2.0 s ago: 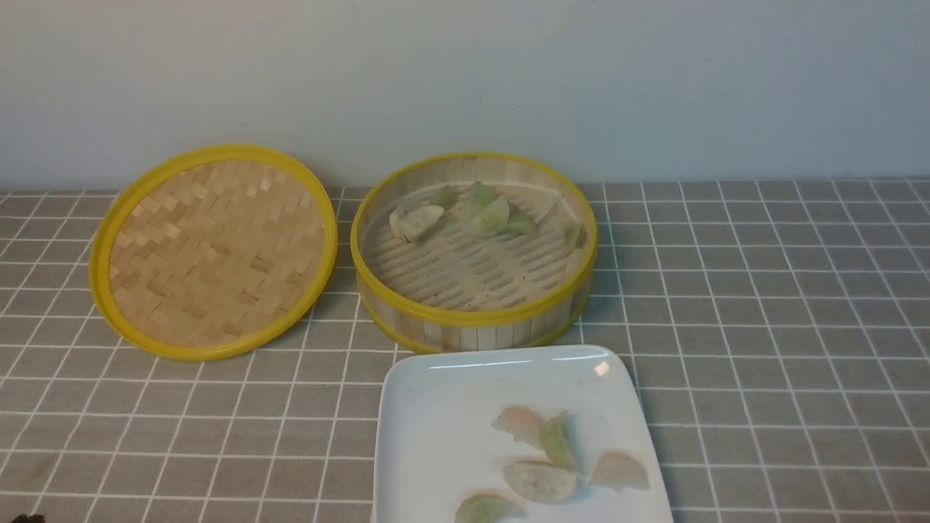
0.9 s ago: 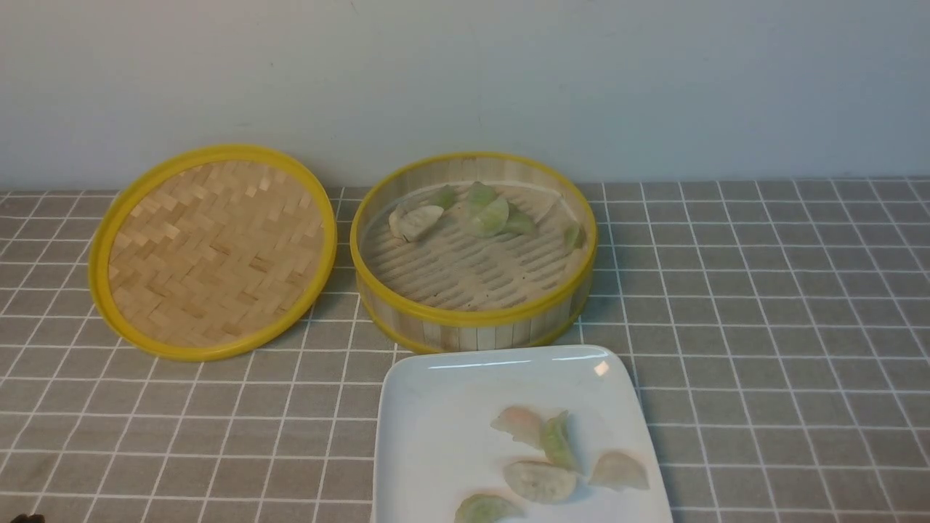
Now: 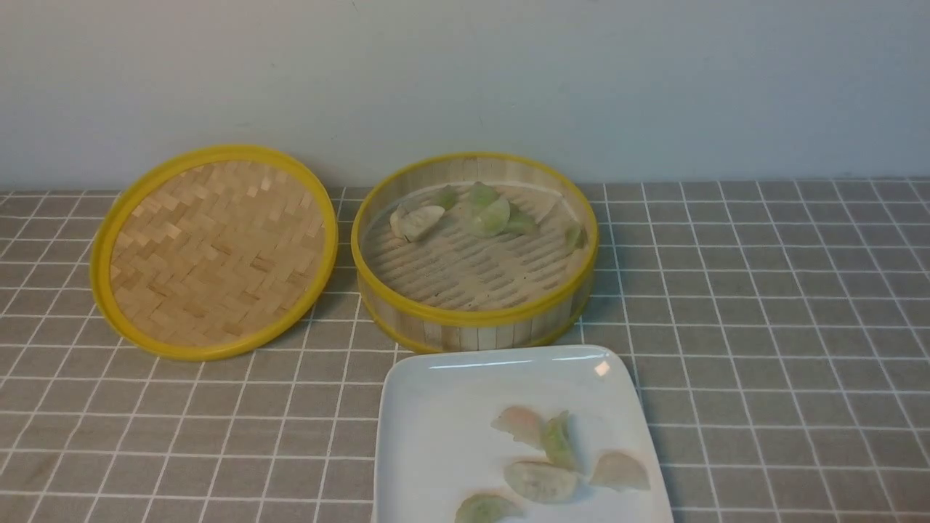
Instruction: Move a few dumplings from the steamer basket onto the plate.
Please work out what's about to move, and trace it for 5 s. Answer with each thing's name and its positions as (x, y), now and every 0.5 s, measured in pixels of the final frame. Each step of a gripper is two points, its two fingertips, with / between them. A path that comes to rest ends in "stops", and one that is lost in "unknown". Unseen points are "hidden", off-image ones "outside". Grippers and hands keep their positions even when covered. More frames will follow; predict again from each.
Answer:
pale white dumpling: (421, 221) (421, 221) (421, 221) (421, 221) (421, 221) (421, 221) hidden (442, 271) (440, 273) hidden hidden
robot's left gripper: outside (189, 233)/(189, 233) (364, 173)/(364, 173) (417, 213)/(424, 217) (411, 204)/(442, 225) (430, 238)/(434, 241) (433, 234)/(438, 237) (449, 214)/(449, 214) (427, 228)/(460, 245) (433, 272)/(443, 277) (441, 186)/(454, 190)

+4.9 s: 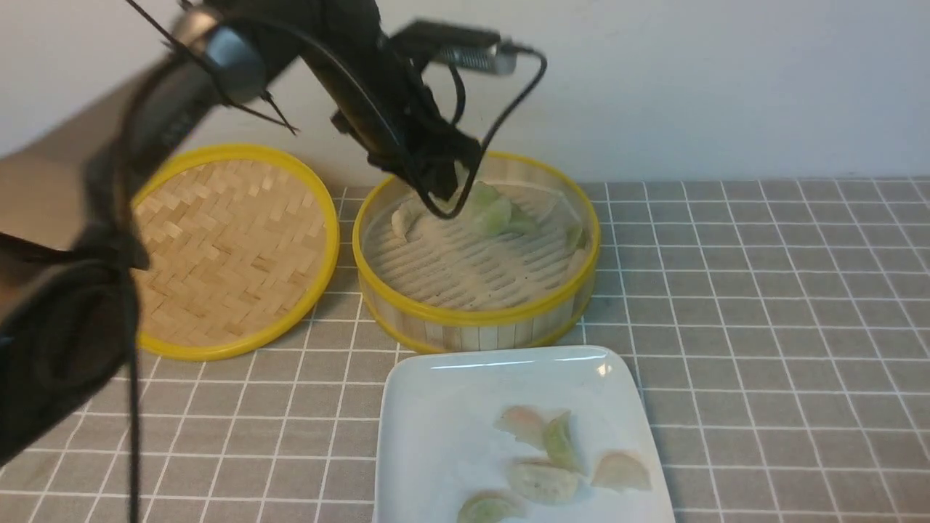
cream dumpling: (403, 222) hidden hidden hidden hidden hidden hidden (445, 232) (460, 411) (444, 413) (446, 411)
robot's left gripper: (436, 185)/(449, 190) (449, 401)/(462, 411) (438, 376)/(469, 400) (418, 180)/(421, 181) (392, 212)/(416, 223) (398, 223)/(419, 231) (381, 144)/(398, 152) (432, 266)/(449, 274) (456, 412)/(473, 425) (489, 289)/(510, 304) (480, 197)/(480, 197)

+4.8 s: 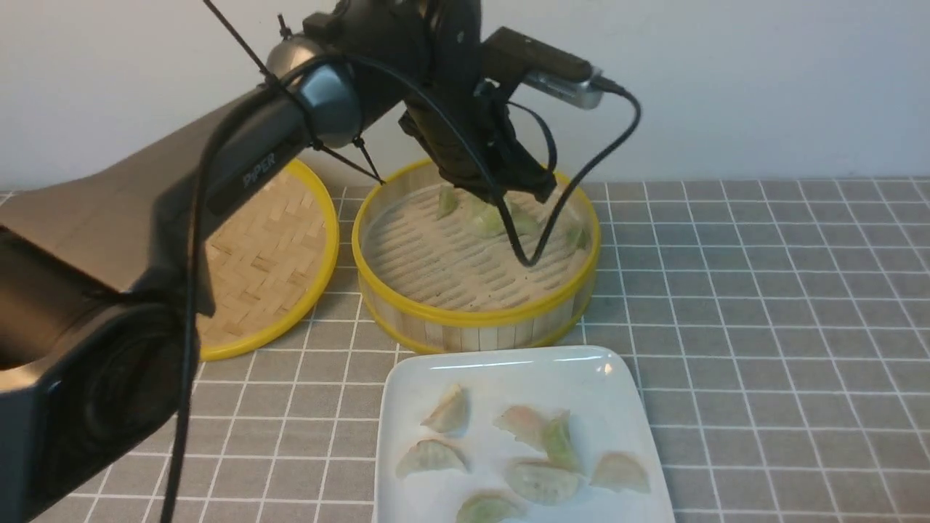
light green dumpling: (445, 199) (445, 199) hidden hidden hidden hidden hidden hidden (487, 463) stops
robot's left gripper: (497, 194)/(497, 194) (460, 171)/(468, 175) (424, 191)/(450, 202) (428, 193)/(454, 206) (433, 201)/(442, 205) (404, 142)/(414, 147) (426, 208)/(436, 214) (483, 393)/(492, 402) (479, 400)/(515, 424) (466, 246)/(466, 246) (254, 272)/(254, 272)

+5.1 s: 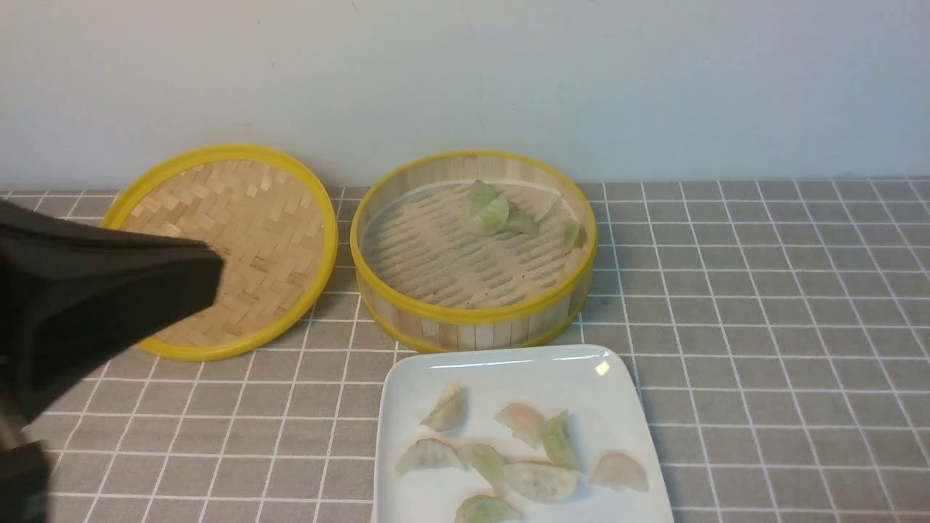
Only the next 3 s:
robot's left gripper: (211, 273)/(211, 273) outside (16, 477)/(16, 477) outside stops

